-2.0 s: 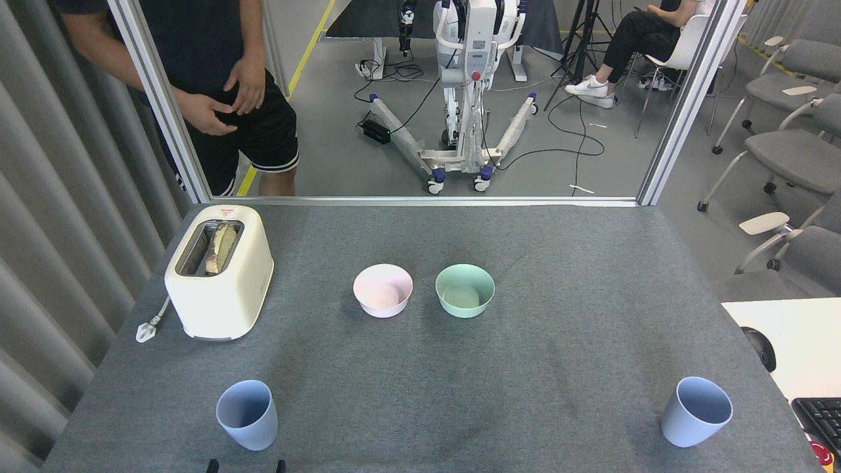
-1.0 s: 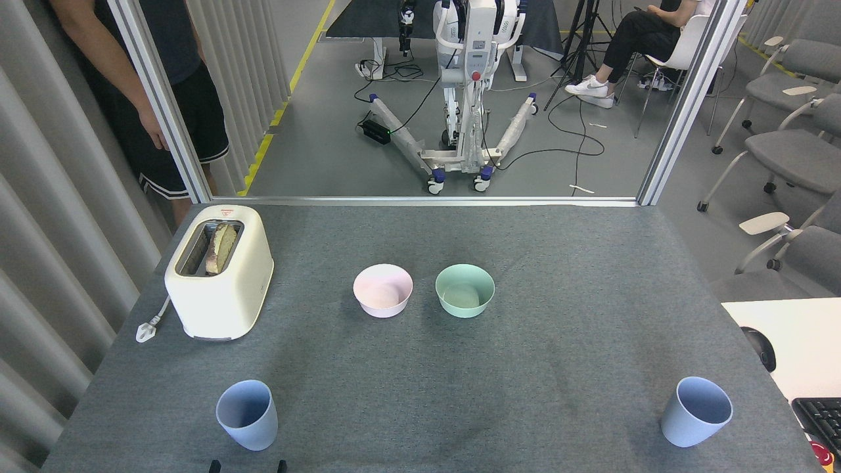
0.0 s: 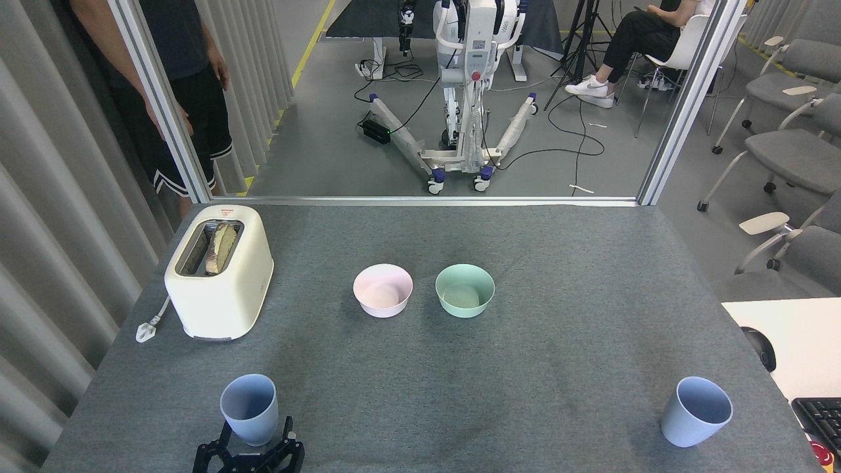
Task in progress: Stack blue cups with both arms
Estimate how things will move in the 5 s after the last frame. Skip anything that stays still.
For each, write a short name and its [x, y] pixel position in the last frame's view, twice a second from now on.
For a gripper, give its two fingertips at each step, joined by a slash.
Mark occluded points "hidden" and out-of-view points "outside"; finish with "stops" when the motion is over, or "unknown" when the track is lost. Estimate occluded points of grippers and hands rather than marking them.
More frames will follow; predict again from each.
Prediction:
blue cup: [250, 409] [247, 410] [248, 398] [375, 415] [430, 430] [440, 431] stops
left gripper: [227, 420]/[289, 419] [221, 422]/[279, 419] [229, 414]/[282, 407] [351, 427]/[401, 432] [404, 435]/[451, 450] [414, 433]/[460, 454] [409, 432]/[464, 464] [370, 454]/[430, 472] [241, 468]/[307, 470] [223, 469]/[290, 469] [222, 470]/[289, 470]
right gripper: outside outside outside outside outside outside outside outside outside [651, 450]/[718, 463] [656, 424]/[722, 439]

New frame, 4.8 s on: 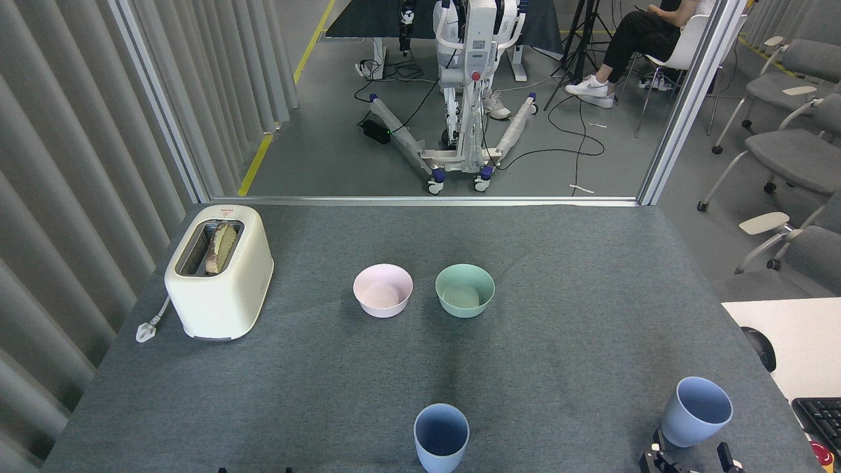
blue cup: [696, 411] [696, 411] [699, 387] [668, 355] [526, 322] [454, 380] [444, 393] [444, 398] [443, 419] stops
right gripper: [657, 431]/[724, 445] [656, 413]/[719, 428] [660, 390]/[721, 407] [631, 362]/[690, 377] [496, 339]/[553, 339] [424, 401]/[483, 395] [414, 415]/[472, 406] [415, 420]/[473, 411] [413, 427]/[473, 401] [431, 407]/[493, 382] [477, 403]/[540, 386]

